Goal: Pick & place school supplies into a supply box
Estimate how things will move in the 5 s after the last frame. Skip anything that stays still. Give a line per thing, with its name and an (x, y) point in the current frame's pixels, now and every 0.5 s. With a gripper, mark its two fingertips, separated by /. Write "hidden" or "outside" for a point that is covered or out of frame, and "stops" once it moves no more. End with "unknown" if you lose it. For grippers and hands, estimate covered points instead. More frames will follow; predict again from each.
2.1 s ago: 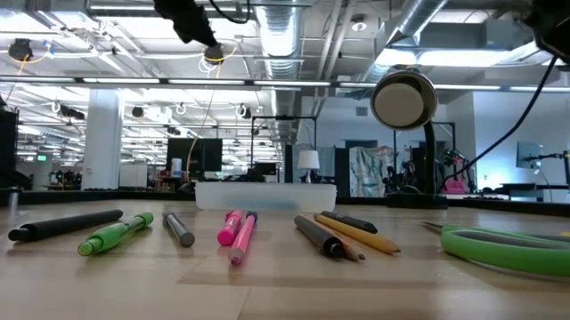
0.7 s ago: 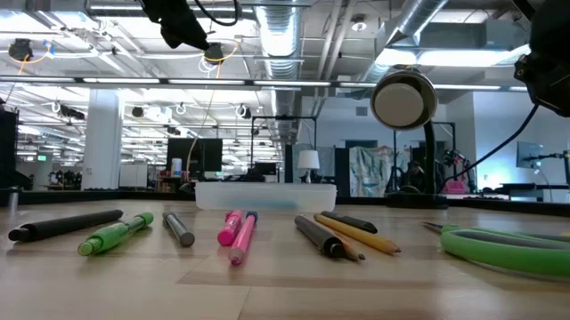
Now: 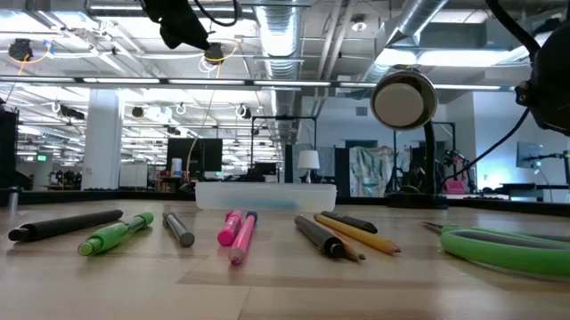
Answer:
yellow marker: hidden hidden hidden hidden hidden hidden hidden (561, 181) (451, 127) (381, 133) (328, 152)
robot's left gripper: (208, 47)/(206, 38) (206, 48)/(205, 39) (205, 50)/(205, 41) (205, 50)/(205, 41) (199, 55)/(198, 47) (197, 59)/(196, 52) (195, 62)/(195, 55) (195, 63)/(196, 56) (186, 68)/(186, 62) (176, 71)/(175, 65) (175, 69)/(177, 63)
robot's right gripper: outside outside outside outside outside outside outside outside (447, 122)/(449, 122) (323, 129)/(324, 129) (294, 132)/(295, 132)

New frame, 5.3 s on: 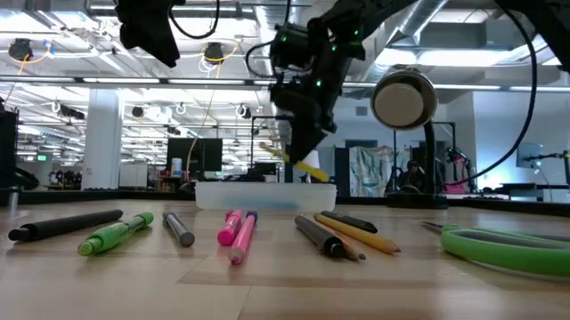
yellow marker: (296, 164) (293, 178) (289, 191) (287, 203) stops
robot's left gripper: (174, 66)/(177, 60) (172, 60)/(175, 53) (164, 63)/(166, 55) (143, 96)/(153, 83) (113, 158)/(132, 148) (90, 179)/(113, 174) (64, 202)/(89, 199) (70, 205)/(95, 202) (56, 237)/(83, 236) (36, 239)/(57, 242) (37, 237)/(43, 244)
robot's right gripper: (292, 164)/(292, 164) (286, 167)/(288, 168) (283, 143)/(290, 147) (344, 77)/(348, 81) (388, 48)/(390, 52) (415, 27)/(416, 31) (431, 19)/(430, 23) stops

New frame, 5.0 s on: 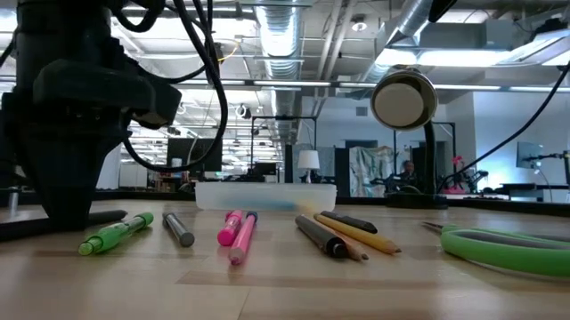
black pen: (56, 225) (71, 221) (73, 220) (118, 173) (181, 152) (235, 152) (256, 156) (260, 169) (259, 185) (258, 200) (258, 203)
silver pen: (178, 229) (189, 229) (208, 229) stops
robot's left gripper: (37, 237)/(43, 244) (39, 238)/(39, 239) (62, 230)/(63, 231) (100, 182)/(101, 182) (186, 153)/(187, 153) (238, 148)/(238, 148) (255, 152)/(255, 152) (258, 172)/(258, 173) (272, 142)/(270, 139) (238, 73)/(232, 63) (198, 37)/(191, 25)
robot's right gripper: (434, 18)/(433, 23) (434, 18)/(433, 23) (434, 18)/(433, 23) (434, 18)/(433, 23) (432, 18)/(433, 22) (419, 10)/(424, 18) (410, 10)/(417, 17) (410, 8)/(417, 16) (418, 25)/(427, 33) (443, 33)/(463, 48) (493, 91)/(537, 109)

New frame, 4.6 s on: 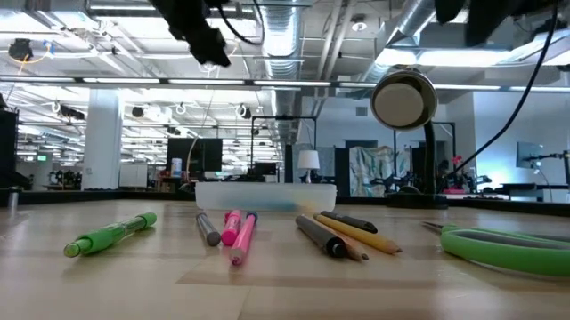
green-handled scissors: (508, 247) (508, 247) (508, 247) (509, 248) (513, 248) (510, 248) (510, 247) (514, 234) (465, 207) (402, 178) (339, 149)
robot's left gripper: (227, 63)/(221, 53) (195, 35)/(188, 23) (191, 32)/(185, 20) (189, 34)/(183, 22) (189, 35)/(182, 22) (188, 35)/(181, 23) (188, 35)/(181, 23) (188, 35)/(181, 23) (188, 35)/(181, 23) (185, 37)/(178, 26) (177, 45)/(170, 32)
robot's right gripper: (450, 27)/(474, 46) (493, 112)/(539, 128) (488, 217)/(530, 223) (521, 235)/(564, 236) (543, 276)/outside outside outside (562, 259)/outside (526, 203)/(547, 201) (441, 136)/(452, 135) (349, 145)/(354, 144)

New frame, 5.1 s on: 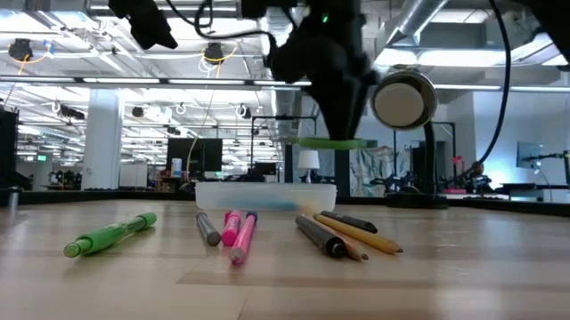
green-handled scissors: (327, 143) (309, 151) (290, 158) (291, 170) (291, 179) (290, 187) (290, 196) stops
robot's left gripper: (176, 46)/(169, 33) (175, 48)/(173, 35) (180, 44)/(180, 32) (183, 42)/(185, 30) (186, 37)/(188, 25) (185, 35)/(186, 22) (179, 29)/(174, 13) (155, 57)/(131, 43) (137, 148)/(88, 145) (164, 192)/(111, 198) (147, 229)/(98, 234)
robot's right gripper: (341, 149)/(345, 148) (324, 159)/(325, 159) (314, 164)/(313, 164) (319, 177)/(318, 178) (314, 180)/(314, 180) (314, 177)/(316, 177) (308, 92)/(315, 99) (354, 63)/(359, 67) (407, 52)/(413, 55) (508, 35)/(518, 40) outside

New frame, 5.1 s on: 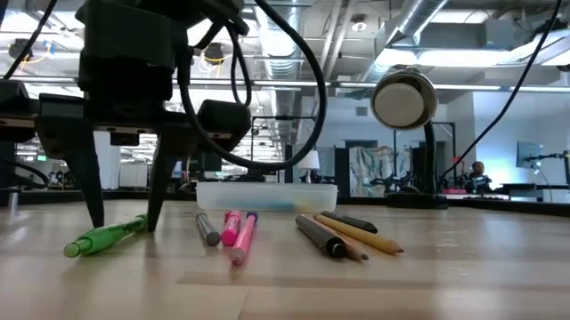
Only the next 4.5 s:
green pen: (110, 235) (120, 234) (119, 226) (116, 221) (114, 221) (116, 220) (123, 219) (130, 218) (136, 177) (209, 158)
robot's left gripper: (132, 234)/(88, 237) (112, 237)/(99, 238) (87, 238)/(81, 238) (86, 235)/(78, 235) (101, 223)/(88, 223) (128, 220)/(109, 221) (131, 225)/(118, 226) (125, 225)/(123, 226) (131, 177)/(130, 177) (220, 143)/(220, 143)
robot's right gripper: outside outside (517, 25)/(531, 31) (464, 49)/(475, 52) (452, 53)/(463, 55) (446, 56)/(457, 58) stops

